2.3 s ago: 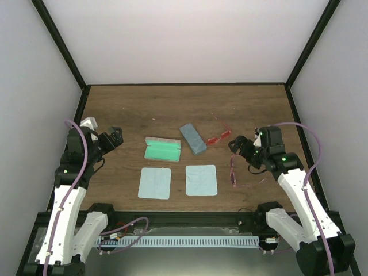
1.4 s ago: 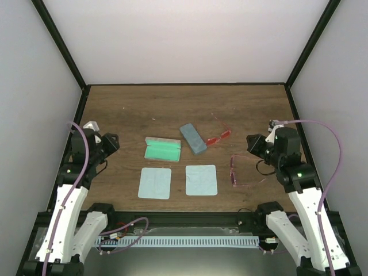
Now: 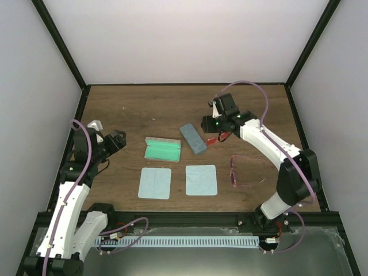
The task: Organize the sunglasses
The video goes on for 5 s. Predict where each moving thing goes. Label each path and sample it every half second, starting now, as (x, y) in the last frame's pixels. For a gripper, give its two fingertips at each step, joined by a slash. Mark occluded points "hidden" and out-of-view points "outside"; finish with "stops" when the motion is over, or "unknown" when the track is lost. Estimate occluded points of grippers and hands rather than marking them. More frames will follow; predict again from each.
blue-grey glasses case: (193, 139) (193, 139) (193, 139) (193, 139) (193, 139) (193, 138) (193, 135) (192, 131) (187, 133) (186, 138) (197, 139)
left gripper: (123, 133)/(125, 141) (123, 133)/(125, 141) (125, 135)/(127, 142) (125, 136)/(128, 143) (126, 137)/(128, 144) (127, 138)/(128, 145) (128, 138)/(129, 145) (129, 137)/(130, 144) (157, 133)/(158, 135) (176, 134)/(176, 136) (171, 135)/(172, 137)
right gripper: (202, 119)/(203, 129) (189, 120)/(189, 132) (181, 125)/(184, 137) (181, 128)/(185, 140) (181, 130)/(186, 143) (182, 130)/(187, 142) (183, 126)/(186, 138) (183, 122)/(185, 133) (180, 127)/(181, 132) (180, 132)/(181, 135) (190, 132)/(191, 135)

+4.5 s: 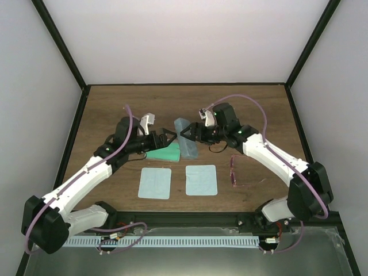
blue-grey glasses case: (186, 139) (197, 139) (193, 126) (188, 126) (184, 126) (180, 126) stops
left gripper: (177, 134)/(177, 136) (171, 135)/(171, 137) (166, 139)/(166, 141) (170, 141)/(170, 144) (173, 143)/(173, 146) (176, 145)/(176, 148) (194, 153)/(193, 159) (197, 161)/(195, 167) (198, 167)/(195, 172) (194, 166)/(191, 171) (190, 167)/(187, 171)
right gripper: (181, 132)/(181, 135) (191, 132)/(191, 135) (186, 119)/(186, 124) (188, 115)/(189, 121) (190, 111)/(191, 119) (193, 108)/(193, 117) (224, 143)/(224, 154) (218, 151)/(219, 158) (213, 155)/(214, 160) stops

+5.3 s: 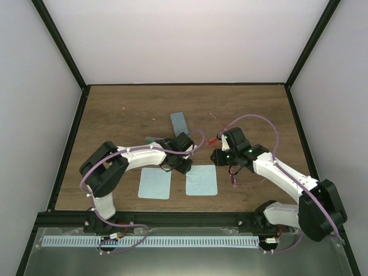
right gripper: (212, 155)/(213, 160) (212, 155)/(213, 160) (211, 156)/(213, 161) (210, 159)/(212, 164) (210, 165)/(214, 170) (210, 165)/(213, 169) (210, 166)/(212, 169) stops

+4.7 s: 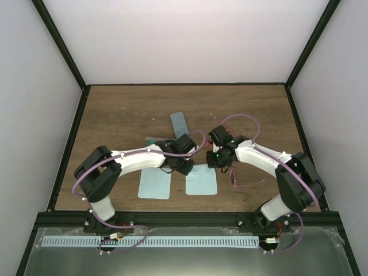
light blue cleaning cloth: (201, 179) (201, 180) (202, 181) (201, 181) (201, 183) (201, 184) (201, 186) (201, 187) (201, 187) (201, 185) (201, 183)
left gripper: (188, 174)/(187, 175) (188, 174)/(187, 176) (189, 176)/(188, 178) (189, 177)/(188, 179) (187, 180)/(186, 181) (187, 182)/(185, 184) (186, 185)/(185, 186) (186, 187)/(185, 188) (186, 187)/(185, 189) (189, 183)/(188, 185) (189, 182)/(188, 183)
right gripper: (208, 166)/(209, 167) (209, 166)/(210, 168) (211, 169)/(212, 170) (212, 170)/(213, 172) (213, 174)/(214, 176) (213, 177)/(214, 179) (213, 180)/(214, 182) (213, 182)/(214, 184) (213, 183)/(214, 185) (211, 177)/(212, 179) (209, 172)/(210, 173)

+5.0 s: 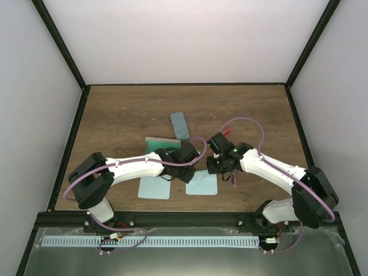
left gripper: (189, 182)/(188, 183) (189, 179)/(187, 181) (189, 179)/(188, 181) (188, 182)/(187, 184) (187, 185)/(186, 187) (186, 187)/(185, 189) (187, 190)/(186, 191) (188, 190)/(186, 192) (188, 189)/(185, 191) stops
right gripper: (209, 171)/(210, 173) (209, 171)/(210, 173) (210, 175)/(212, 176) (211, 177)/(212, 179) (212, 179)/(213, 181) (212, 181)/(213, 182) (212, 182)/(213, 183) (212, 181)/(214, 184) (210, 180)/(213, 184) (207, 179)/(209, 183) (203, 182)/(206, 186)

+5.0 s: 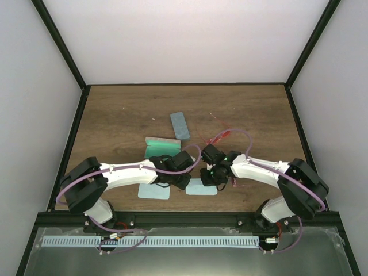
left gripper: (186, 187)/(183, 190) (185, 187)/(182, 190) (185, 188)/(181, 191) (183, 188)/(180, 191) (182, 189)/(178, 192) (179, 190)/(176, 193) stops
right gripper: (202, 182)/(205, 186) (202, 185)/(205, 189) (202, 184)/(205, 188) (200, 182)/(203, 186) (198, 180)/(201, 184) (196, 179)/(199, 183) (198, 183)/(200, 186) (201, 187)/(202, 189) (200, 186)/(202, 188) (197, 184)/(199, 185) (194, 182)/(196, 184)

